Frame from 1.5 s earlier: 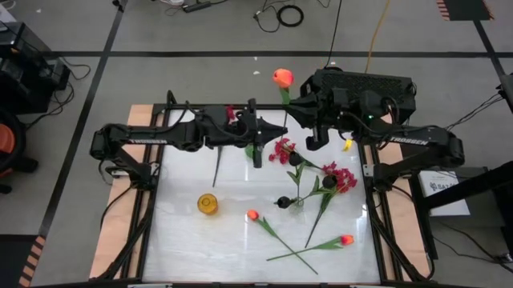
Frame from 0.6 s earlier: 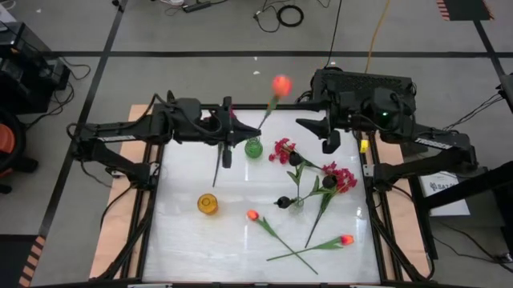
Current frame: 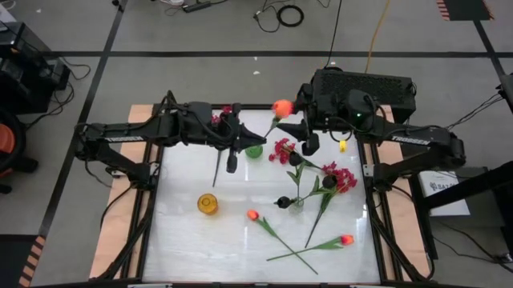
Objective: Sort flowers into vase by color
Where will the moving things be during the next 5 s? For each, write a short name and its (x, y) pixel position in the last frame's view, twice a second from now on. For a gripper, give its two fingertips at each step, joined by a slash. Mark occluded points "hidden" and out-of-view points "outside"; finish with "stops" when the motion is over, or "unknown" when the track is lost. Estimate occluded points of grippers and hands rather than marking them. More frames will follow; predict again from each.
orange tulip: (276, 120) (277, 118) (279, 116) (286, 108) (297, 96) (330, 89) (326, 95) (309, 96) (290, 97) (271, 104) (265, 108)
robot's left gripper: (265, 140)/(265, 141) (264, 142)/(264, 142) (263, 140)/(263, 141) (261, 132)/(262, 140) (246, 137)/(251, 151) (237, 150)/(244, 164) (239, 157)/(244, 171) (241, 158)/(246, 172) (249, 111)/(259, 126) (261, 103)/(267, 119) (265, 107)/(270, 124)
robot's right gripper: (275, 124)/(274, 110) (271, 133)/(268, 119) (271, 130)/(269, 124) (270, 123)/(270, 122) (290, 106)/(290, 106) (321, 100)/(321, 100) (316, 106)/(316, 106) (307, 105)/(307, 105) (286, 102)/(286, 102) (267, 115)/(267, 115) (264, 117)/(264, 117)

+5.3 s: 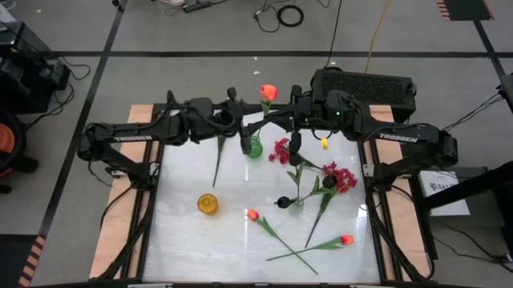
orange tulip: (265, 108) (265, 109) (265, 110) (263, 110) (258, 106) (251, 99) (241, 97) (238, 103) (235, 106) (236, 108) (238, 116)
robot's left gripper: (267, 109)/(270, 119) (269, 111)/(270, 115) (269, 114)/(270, 119) (267, 113)/(269, 118) (264, 115)/(265, 116) (258, 104)/(258, 104) (249, 102)/(249, 102) (245, 110)/(245, 110) (241, 110)/(241, 111) (241, 113)/(242, 115) (243, 117)/(244, 119)
robot's right gripper: (264, 116)/(264, 116) (264, 117)/(264, 117) (264, 117)/(264, 117) (264, 117)/(264, 117) (269, 116)/(270, 110) (302, 114)/(305, 101) (310, 128)/(311, 115) (308, 128)/(310, 115) (302, 129)/(304, 117) stops

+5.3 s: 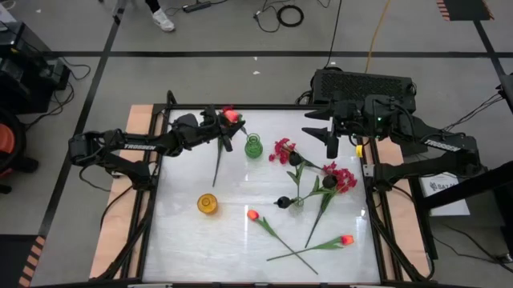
robot's left gripper: (242, 117)/(245, 123) (241, 123)/(245, 130) (227, 134)/(230, 142) (228, 150)/(230, 159) (229, 165)/(229, 175) (230, 181)/(231, 191) (234, 181)/(236, 191) stops
robot's right gripper: (301, 129)/(303, 116) (303, 129)/(306, 117) (319, 126)/(322, 115) (333, 136)/(332, 124) (335, 184)/(329, 169) (343, 223)/(335, 208) (350, 242)/(344, 227) (343, 263)/(340, 249) (332, 253)/(330, 244) (330, 248)/(329, 241) (330, 245)/(330, 244)

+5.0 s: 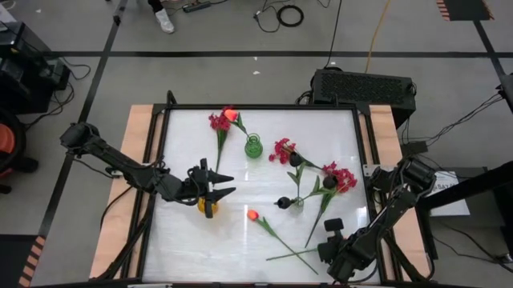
orange tulip: (320, 248) (323, 245) (327, 243) (330, 242) (322, 223) (311, 194) (291, 144) (284, 127) (279, 122) stops
orange tulip: (275, 235) (277, 232) (278, 228) (282, 223) stops
robot's left gripper: (234, 179)/(236, 189) (234, 178)/(236, 189) (234, 178)/(236, 188) (234, 178)/(236, 188) (234, 178)/(235, 188) (234, 168)/(236, 181) (255, 157)/(259, 169) (271, 124)/(272, 134) (280, 119)/(277, 126) (282, 118)/(277, 121) (282, 114)/(277, 117)
robot's right gripper: (330, 245)/(330, 244) (337, 247)/(337, 247) (339, 243)/(339, 243) (354, 244)/(354, 244) (336, 238)/(336, 238) (320, 197)/(320, 197) (303, 151)/(303, 151) (297, 138)/(297, 138) (293, 133)/(293, 133) stops

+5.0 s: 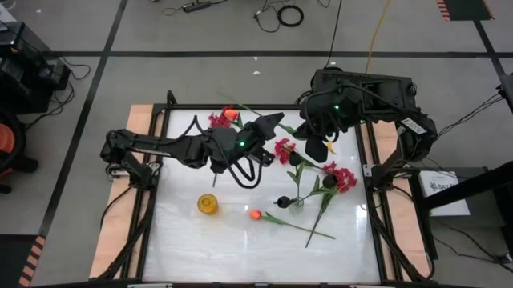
orange tulip: (280, 125) (281, 125) (281, 126) (282, 126) (275, 125) (268, 123) (261, 121) (262, 124) (264, 128) (272, 129) (276, 127)
robot's left gripper: (282, 114)/(277, 117) (282, 116)/(278, 117) (280, 117)/(280, 118) (276, 118)/(276, 118) (259, 99)/(259, 99) (251, 113)/(251, 113) (261, 126)/(261, 126) (266, 131)/(266, 131) (266, 132)/(266, 132) (272, 135)/(272, 135) (271, 132)/(271, 133)
robot's right gripper: (293, 135)/(293, 135) (293, 135)/(293, 134) (293, 127)/(295, 122) (313, 121)/(315, 103) (303, 118)/(304, 100) (263, 144)/(263, 129) (269, 137)/(269, 121) (270, 135)/(270, 119) (271, 136)/(270, 120) (269, 136)/(268, 121) (268, 127)/(268, 127)

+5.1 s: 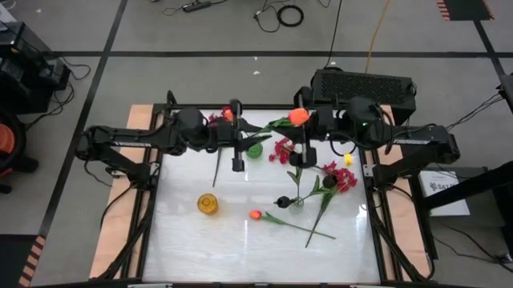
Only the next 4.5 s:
orange tulip: (277, 126) (307, 100) (311, 99) (316, 99) (299, 100) (275, 102) (265, 105) (263, 107) (262, 109) (261, 123)
robot's left gripper: (271, 132)/(271, 137) (247, 113)/(252, 131) (244, 132)/(248, 149) (245, 135)/(249, 152) (251, 124)/(256, 142) (250, 138)/(254, 155) (247, 143)/(251, 160) stops
robot's right gripper: (270, 125)/(270, 124) (303, 98)/(303, 97) (308, 96)/(308, 95) (307, 99)/(307, 99) (298, 101)/(298, 101) (269, 97)/(269, 97) (260, 102)/(260, 102) (258, 103)/(258, 103) (257, 106)/(258, 103) (257, 108)/(258, 101)

